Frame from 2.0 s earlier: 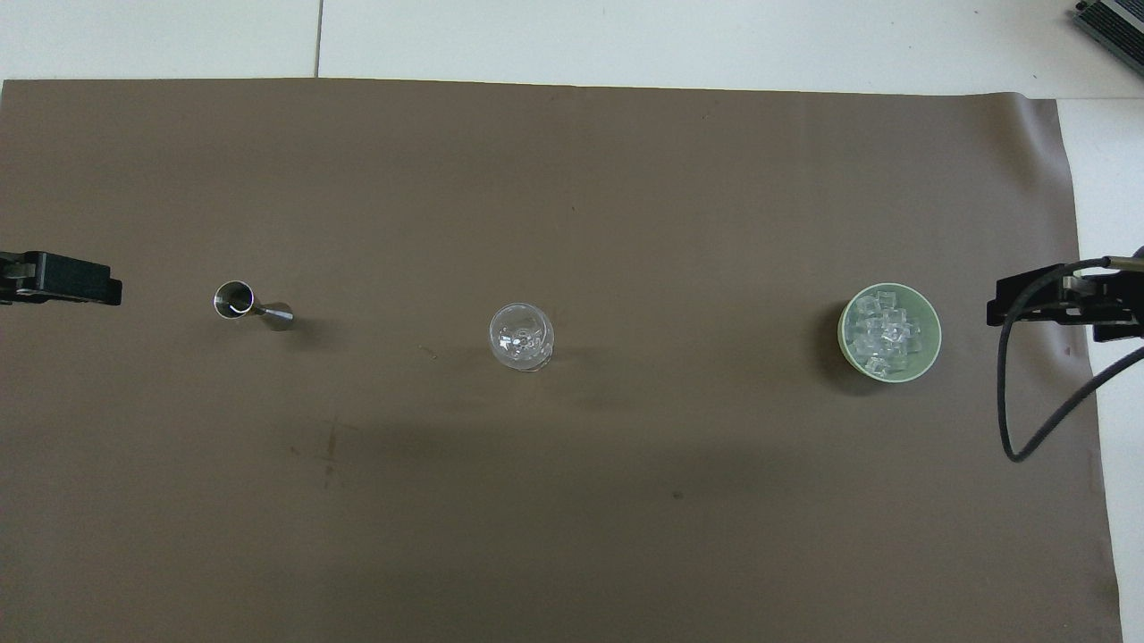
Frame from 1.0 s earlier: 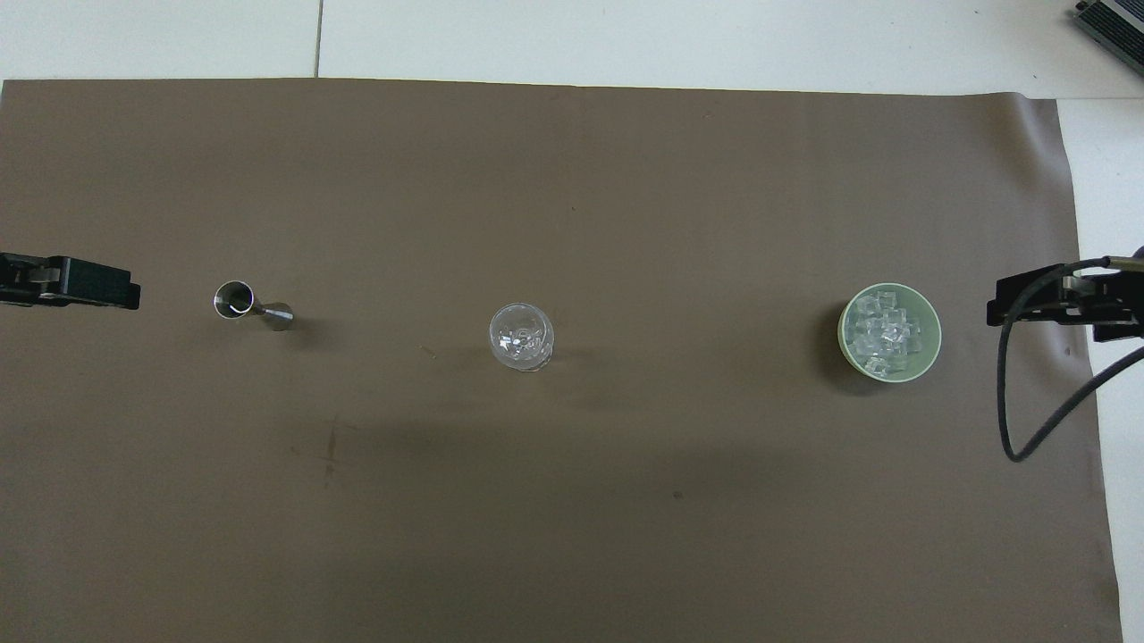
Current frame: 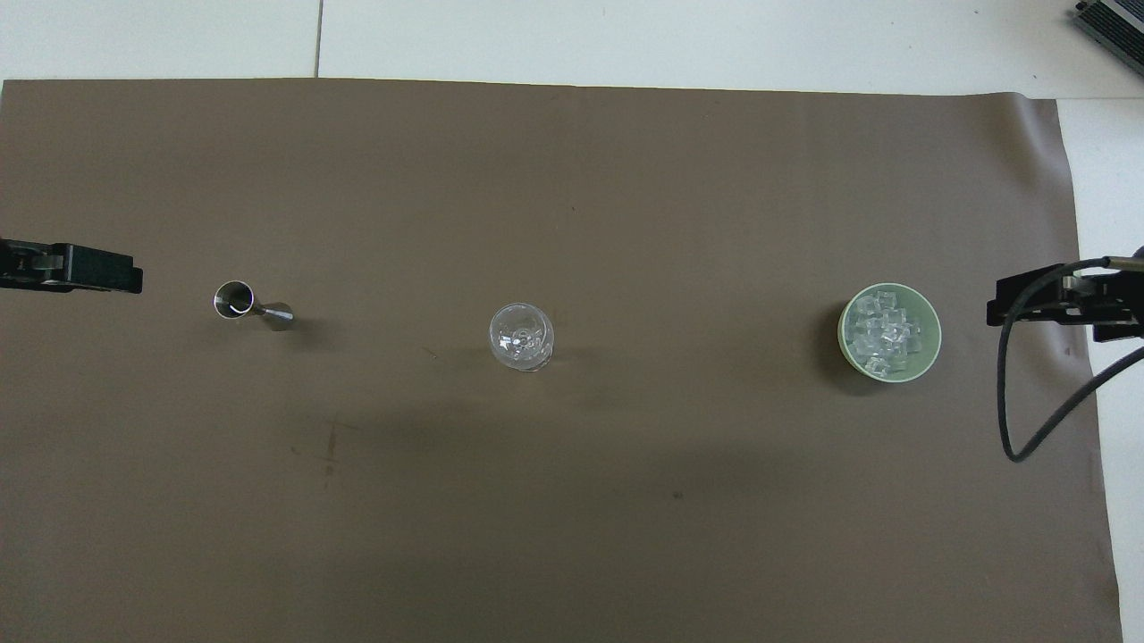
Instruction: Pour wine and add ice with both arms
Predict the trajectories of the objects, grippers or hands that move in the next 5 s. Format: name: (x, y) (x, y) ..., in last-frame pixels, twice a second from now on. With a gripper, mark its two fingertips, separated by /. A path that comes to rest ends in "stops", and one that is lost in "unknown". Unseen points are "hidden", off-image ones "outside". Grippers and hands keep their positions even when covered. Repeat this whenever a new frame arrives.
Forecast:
robot's left gripper: (131, 279)/(32, 278) (146, 300)/(48, 298) (152, 303)/(56, 302) (154, 276)/(65, 286) (155, 237)/(78, 274) (147, 214)/(95, 276) (144, 198)/(120, 275) (134, 211)/(120, 286) (129, 222)/(127, 295) (162, 253)/(170, 319) (206, 265)/(212, 329)

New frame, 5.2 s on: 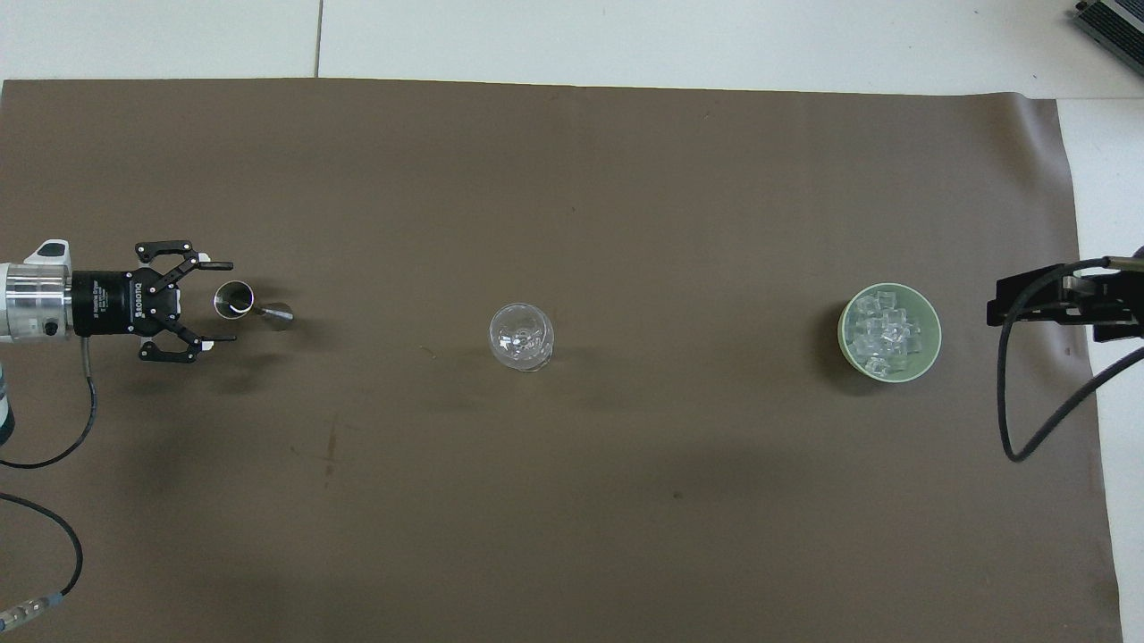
steel jigger: (252, 305) (252, 305) (252, 305) (252, 305) (252, 305) (254, 315) (255, 321) (250, 307) (244, 296) (246, 289) (274, 279)
robot's left gripper: (229, 268)/(232, 333) (245, 278)/(250, 341) (252, 280)/(260, 343) (256, 287)/(268, 349) (260, 293)/(271, 349) (265, 301)/(274, 343) (270, 314)/(273, 329) (263, 301)/(266, 316) (256, 288)/(259, 303) (253, 284)/(256, 300) (289, 274)/(291, 292)

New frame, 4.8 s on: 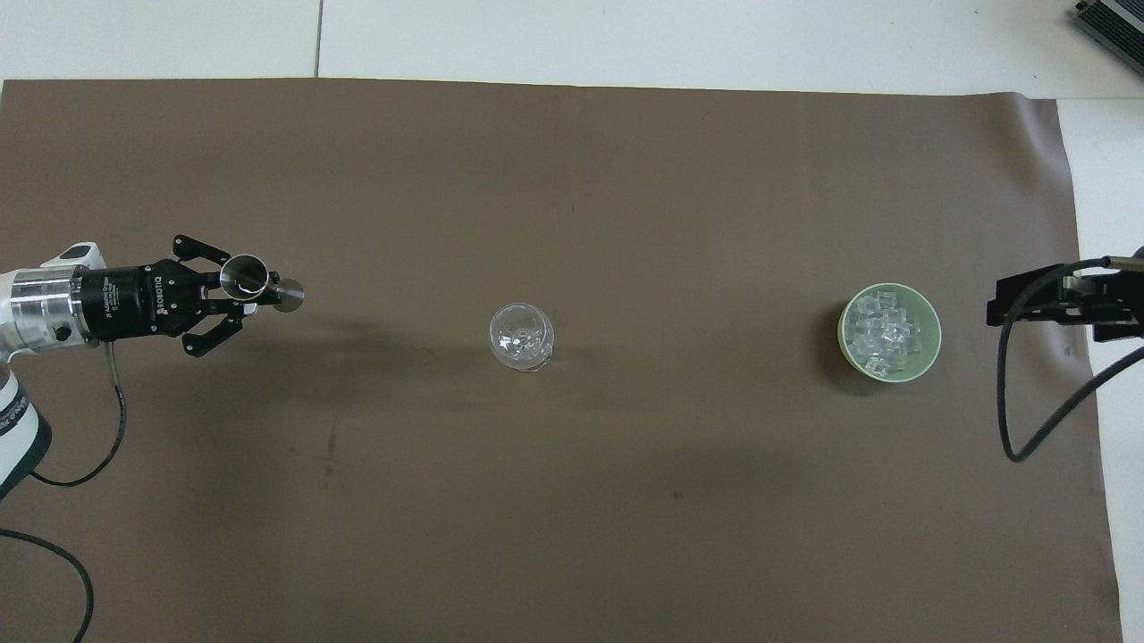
steel jigger: (259, 282) (309, 278) (360, 279) (409, 280) (444, 287) (464, 291) (468, 298) (474, 315) (473, 323) (472, 312) (468, 304)
robot's left gripper: (276, 276)/(278, 294) (324, 271)/(325, 290) (363, 273)/(364, 292) (416, 272)/(417, 291) (442, 279)/(442, 297) (453, 276)/(454, 294) (453, 287)/(453, 305) (463, 300)/(460, 318) (458, 304)/(453, 322) (458, 290)/(452, 307) (453, 279)/(444, 295)

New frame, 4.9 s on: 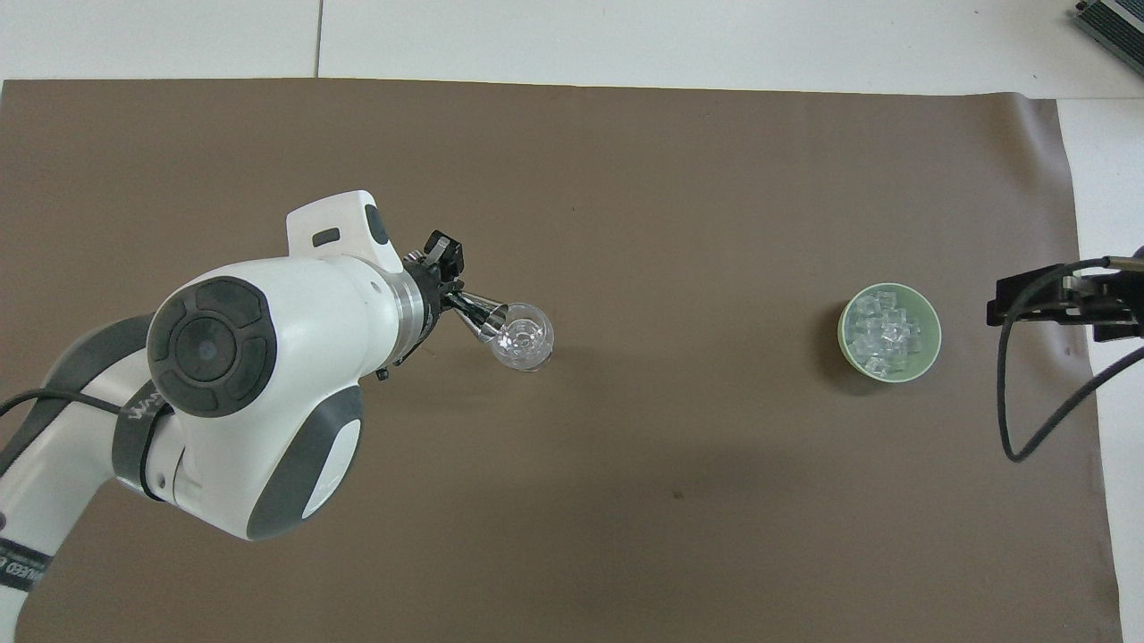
steel jigger: (468, 305) (469, 297) (478, 285) (476, 269) (453, 261) (371, 267) (316, 272) (244, 249) (206, 244) (188, 271) (198, 293)
robot's left gripper: (454, 280)/(445, 296) (458, 267)/(447, 283) (466, 254)/(453, 268) (470, 247)/(458, 262) (450, 243)/(440, 260) (368, 241)/(362, 259) (308, 250)/(309, 270) (255, 240)/(261, 259) (216, 237)/(226, 252) (200, 262)/(209, 277) (209, 282)/(219, 296)

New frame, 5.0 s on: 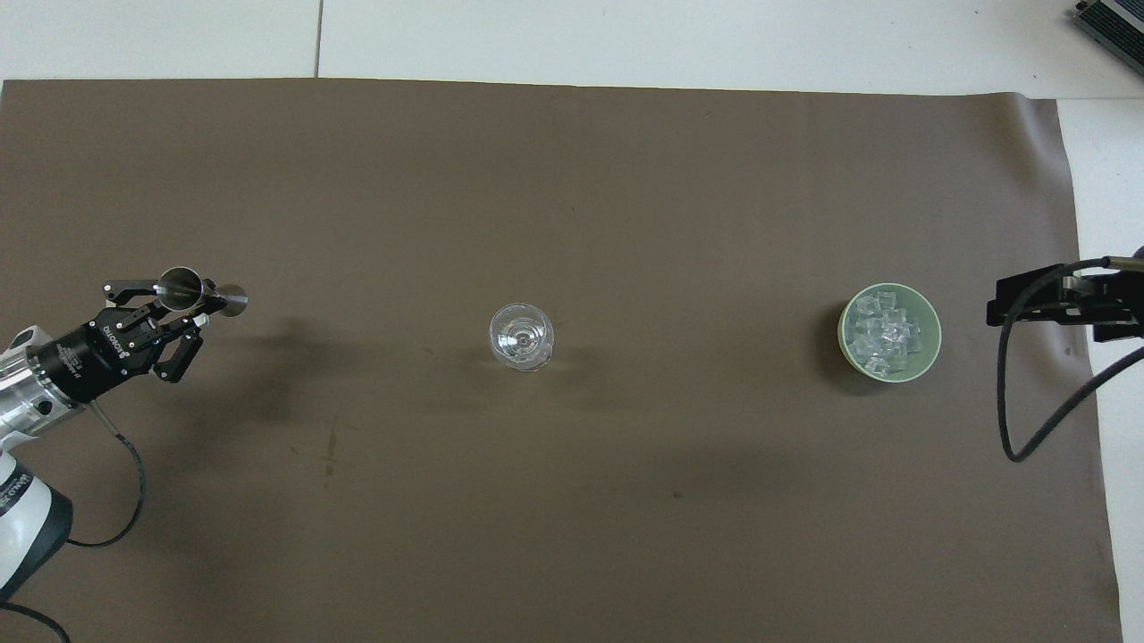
steel jigger: (198, 293) (207, 305) (221, 306) (238, 311) stops
robot's left gripper: (209, 282)/(219, 296) (216, 295)/(226, 309) (229, 295)/(238, 309) (246, 302)/(255, 315) (252, 309)/(260, 322) (231, 295)/(262, 340) (215, 298)/(251, 351) (185, 296)/(215, 355) (151, 281)/(169, 345) (127, 250)/(114, 314) (126, 190)/(99, 253)

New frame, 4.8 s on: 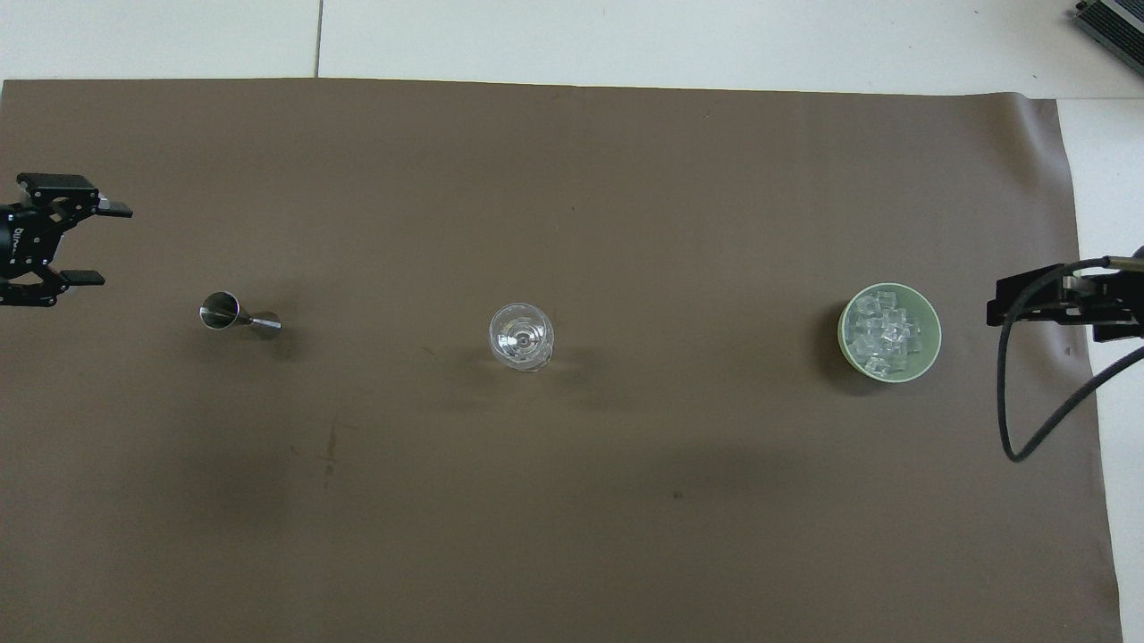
robot's left gripper: (122, 213)/(97, 275) (105, 181)/(58, 240) (98, 193)/(20, 234) (54, 247)/outside (42, 285)/outside (60, 321)/outside (55, 309)/outside stops
robot's right gripper: (1096, 328)/(995, 313) (1096, 328)/(995, 313) (1096, 328)/(995, 313) (1096, 328)/(995, 313) (1096, 328)/(995, 313) (1096, 328)/(995, 313) (1061, 302)/(968, 302) (994, 323)/(915, 322) (958, 332)/(890, 325) (939, 337)/(877, 326) (920, 335)/(880, 328)

